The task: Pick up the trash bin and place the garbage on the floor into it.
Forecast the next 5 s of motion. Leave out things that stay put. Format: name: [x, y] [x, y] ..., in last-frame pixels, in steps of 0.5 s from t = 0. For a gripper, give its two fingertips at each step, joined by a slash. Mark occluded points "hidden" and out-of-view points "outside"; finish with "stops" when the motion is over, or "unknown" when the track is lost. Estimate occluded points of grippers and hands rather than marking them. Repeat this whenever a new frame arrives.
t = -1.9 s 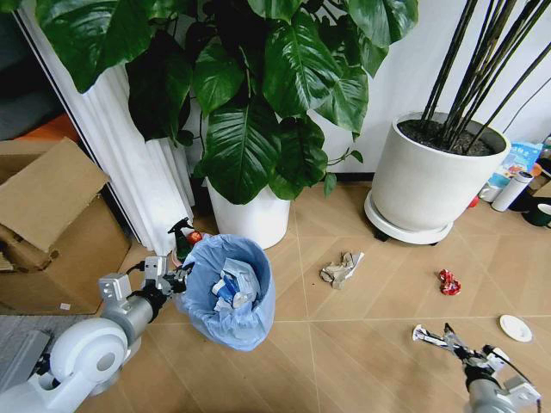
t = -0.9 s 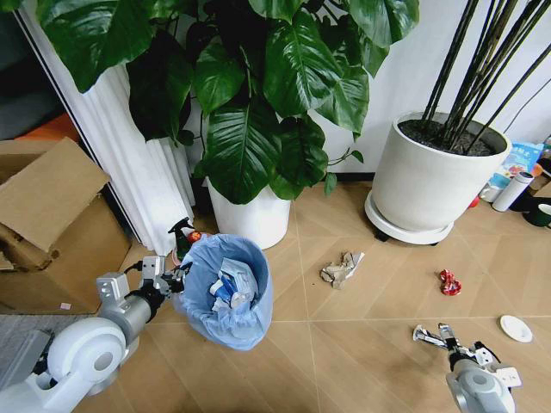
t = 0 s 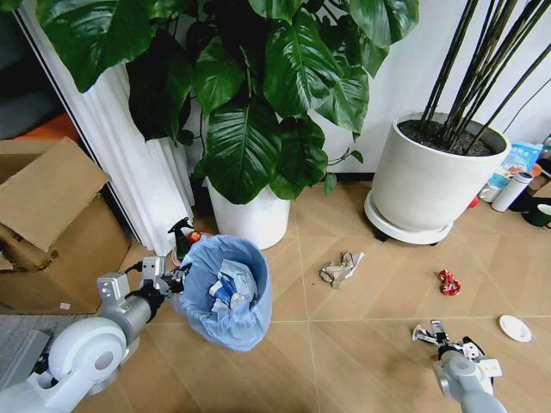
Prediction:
long black-and-white wrapper: [443, 342] [442, 342] [442, 340] [445, 335] [392, 266] [335, 214] [261, 225] [239, 257] [228, 295] [225, 302] [224, 303]
robot's right gripper: [442, 350]/[434, 322] [438, 347]/[433, 326] [435, 347]/[434, 341] [437, 338]/[437, 338] [427, 263]/[427, 263] [334, 229]/[334, 229] [263, 238]/[263, 238] [240, 254]/[240, 256] [246, 244]/[244, 265] [318, 215]/[303, 233] [405, 253]/[382, 263]

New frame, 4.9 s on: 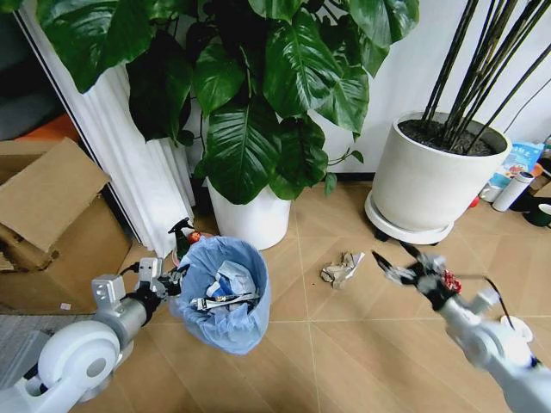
crumpled brown paper: [342, 269] [342, 269] [340, 270] [331, 273] [320, 285] [312, 298] [307, 307] stops
crushed red can: [449, 282] [449, 282] [448, 283] [441, 285] [434, 299] [430, 313] [428, 324] [428, 329] [428, 329] hidden hidden
white round lid: [516, 328] [516, 328] [514, 330] [507, 333] [502, 352] [501, 370] [502, 384] [502, 389] [502, 389] hidden hidden
robot's right gripper: [396, 240]/[374, 251] [427, 290]/[402, 295] [432, 292]/[406, 296] [433, 294]/[407, 298] [434, 292]/[408, 297] [431, 289]/[406, 297] [410, 295]/[388, 312] [368, 295]/[360, 323] [330, 287]/[329, 314] [320, 296]/[323, 325] [311, 301]/[315, 328]

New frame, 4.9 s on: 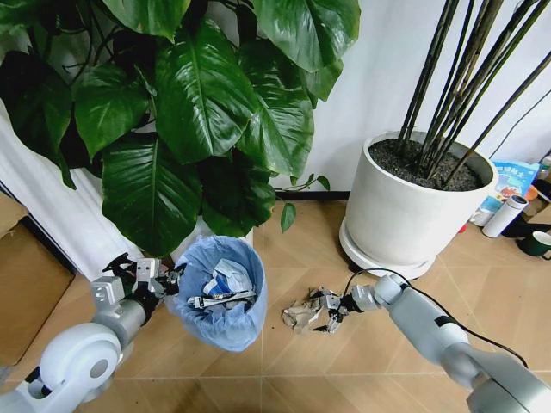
trash bin with blue liner: [218, 293] [218, 291] [218, 289] [219, 287] [223, 292] [230, 302] [237, 312] [238, 314] [234, 312] stops
long black-and-white wrapper: [222, 299] [222, 297] [222, 295] [222, 294] [226, 299] [233, 309] [240, 318] [240, 320] [237, 317] stops
crumpled brown paper: [306, 311] [306, 311] [306, 311] [305, 312] [307, 297] [310, 272] [314, 247] [293, 243] [257, 252] [237, 267] [228, 290]
robot's left gripper: [183, 266]/[183, 266] [183, 264]/[183, 264] [182, 263]/[183, 263] [183, 262]/[183, 262] [182, 260]/[182, 260] [185, 263]/[185, 263] [202, 279]/[202, 279] [204, 281]/[204, 281] [200, 278]/[200, 278] stops
robot's right gripper: [310, 301]/[314, 329] [312, 297]/[314, 324] [305, 300]/[307, 327] [303, 305]/[303, 329] [305, 317]/[305, 326] [318, 313]/[317, 314] [321, 265]/[321, 265] [300, 239]/[300, 239] [255, 260]/[255, 261] [239, 280]/[239, 282] [243, 269]/[240, 288]

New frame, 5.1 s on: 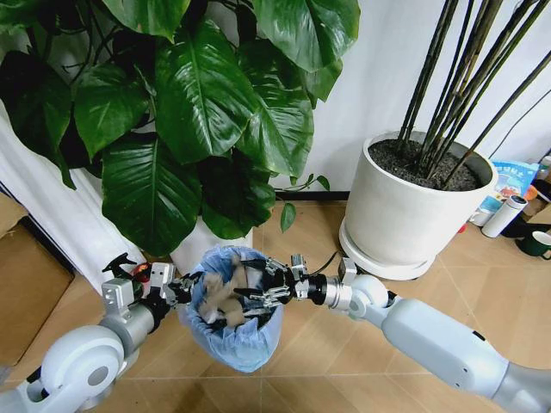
trash bin with blue liner: [232, 308] [231, 308] [232, 306] [231, 303] [230, 301] [229, 300] [226, 299] [225, 299] [226, 299] [231, 304] [236, 308]
crumpled brown paper: [226, 294] [231, 299] [235, 299] [234, 294] [234, 292] [232, 291] [229, 291] [228, 292] [230, 292] [235, 296] [239, 299]
crushed red can: hidden hidden [428, 329] [428, 329] [428, 329] [428, 329] [428, 329] [424, 326] [426, 330] [394, 299] [362, 268]
robot's left gripper: [199, 274]/[199, 274] [197, 275]/[197, 275] [197, 273]/[197, 273] [195, 271]/[195, 271] [195, 269]/[195, 269] [193, 269]/[193, 269] [190, 268]/[190, 268] [189, 268]/[190, 268] [191, 269]/[191, 269] [193, 270]/[193, 270] [203, 274]/[203, 274]
robot's right gripper: [243, 267]/[240, 289] [247, 259]/[244, 293] [327, 242]/[315, 266] [410, 288]/[386, 299] [451, 317]/[421, 314] [452, 333]/[423, 326] [438, 328]/[413, 322] [427, 324]/[415, 321] [431, 327]/[427, 326] [436, 314]/[433, 314] [364, 261]/[363, 263]

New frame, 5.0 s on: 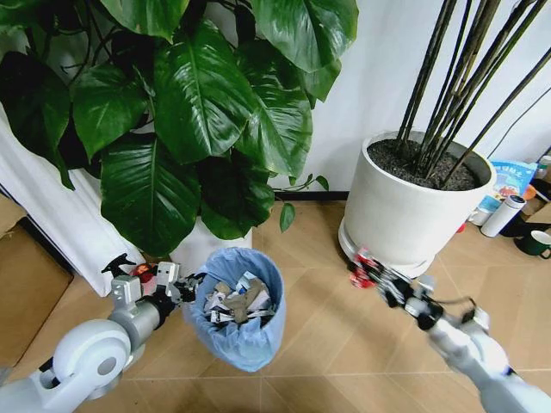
trash bin with blue liner: [236, 308] [244, 308] [245, 305] [245, 305] [245, 304] [243, 303] [241, 302] stops
crumpled brown paper: [239, 299] [246, 300] [247, 300] [247, 300] [247, 300] [245, 297] [243, 294] [240, 290] stops
crushed red can: [362, 268] [295, 257] [261, 268] [255, 271] [249, 273] [251, 283] [259, 297] [261, 299] [266, 306] stops
robot's right gripper: [364, 261]/[363, 263] [294, 251]/[293, 254] [259, 262]/[258, 265] [255, 262]/[255, 265] [252, 262]/[251, 266] [255, 252]/[252, 276] [305, 237]/[293, 261] [399, 273]/[375, 283] [442, 335]/[413, 340] [447, 360]/[418, 361] [443, 361]/[415, 363]

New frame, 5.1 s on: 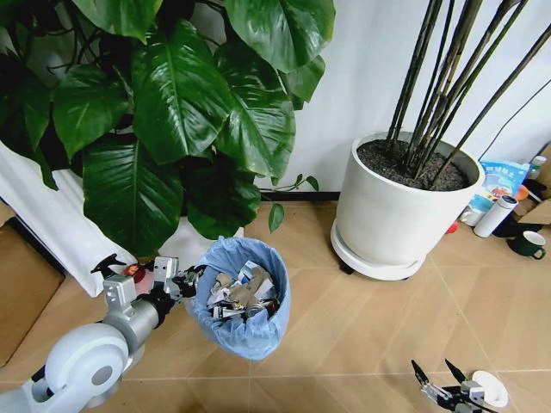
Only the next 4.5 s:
white round lid: [490, 389] [480, 389] [465, 390] [446, 389] [438, 389] [437, 389] [434, 386] [432, 384] [434, 377] [437, 368]
robot's right gripper: [443, 361]/[415, 363] [445, 365]/[417, 366] [445, 365]/[417, 366] [445, 367]/[417, 369] [446, 373]/[417, 375] [437, 387]/[408, 387] [427, 381]/[400, 380] [420, 378]/[408, 378] [417, 381]/[417, 381] [423, 377]/[423, 377]

